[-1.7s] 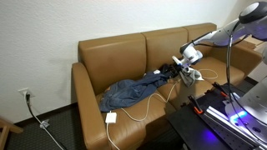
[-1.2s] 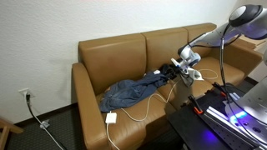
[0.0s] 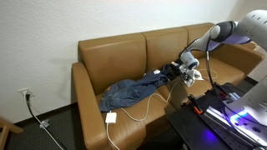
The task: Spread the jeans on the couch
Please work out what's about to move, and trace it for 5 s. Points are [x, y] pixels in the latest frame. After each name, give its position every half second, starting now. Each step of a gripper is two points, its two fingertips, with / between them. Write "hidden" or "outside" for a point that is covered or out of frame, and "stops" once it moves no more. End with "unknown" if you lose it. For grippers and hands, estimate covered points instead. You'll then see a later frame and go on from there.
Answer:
gripper: [166, 82]/[164, 79] [165, 81]/[163, 79] [166, 83]/[165, 80] [165, 81]/[165, 76] [169, 73]/[168, 66] [171, 61]/[169, 53] [170, 73]/[168, 66] [172, 75]/[170, 70] [161, 78]/[159, 75] [162, 79]/[161, 76] [165, 81]/[164, 78]

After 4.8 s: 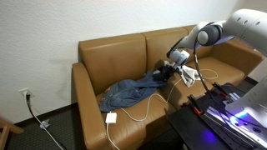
blue jeans: [133, 90] [133, 90] [133, 90] [133, 90] [133, 90] [133, 90] [133, 90] [133, 90] [133, 89] [135, 86] [138, 82]
gripper: [164, 82]/[164, 79] [169, 78]/[168, 75] [177, 84]/[175, 80] [172, 88]/[170, 82] [166, 82]/[164, 76] [164, 82]/[162, 75] [163, 82]/[161, 75] [161, 80]/[161, 77] [163, 75]/[163, 74] [161, 59]/[160, 58] [161, 46]/[161, 45]

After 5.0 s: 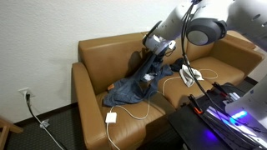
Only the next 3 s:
gripper: [161, 46]/[161, 45] [173, 49]/[172, 48] [176, 64]/[176, 63] [170, 67]/[168, 62] [170, 69]/[168, 62] [174, 71]/[172, 65] [177, 70]/[174, 64]

